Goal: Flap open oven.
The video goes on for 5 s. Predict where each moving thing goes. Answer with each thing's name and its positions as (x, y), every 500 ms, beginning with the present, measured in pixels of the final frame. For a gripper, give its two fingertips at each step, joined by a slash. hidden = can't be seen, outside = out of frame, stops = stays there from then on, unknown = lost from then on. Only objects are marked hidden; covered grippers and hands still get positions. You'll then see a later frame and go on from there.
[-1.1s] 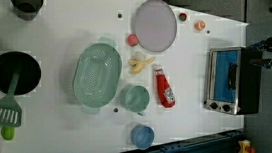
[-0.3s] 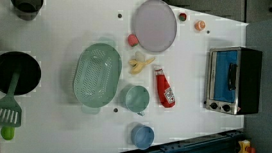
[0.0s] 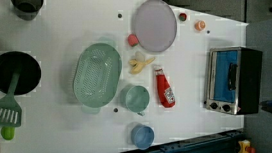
blue toaster oven door with black handle: (225, 76) (225, 76) (225, 76) (225, 76) (225, 76) (225, 76) (224, 76) (217, 76) (211, 75) (205, 75) (203, 74)
robot gripper: (262, 104)/(261, 107) (251, 91)/(251, 93) (247, 84)/(247, 86) (243, 82)/(243, 84) (238, 82)/(238, 84) (233, 82)/(233, 84) (228, 79)/(228, 81) (213, 77)/(213, 79) (204, 76)/(204, 79) (194, 75)/(194, 78) (219, 72)/(219, 75)

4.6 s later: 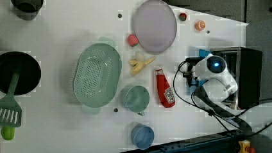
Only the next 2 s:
robot gripper: (192, 75)/(192, 78) (230, 70)/(230, 73) (264, 66)/(265, 69) outside (252, 70)/(255, 74)

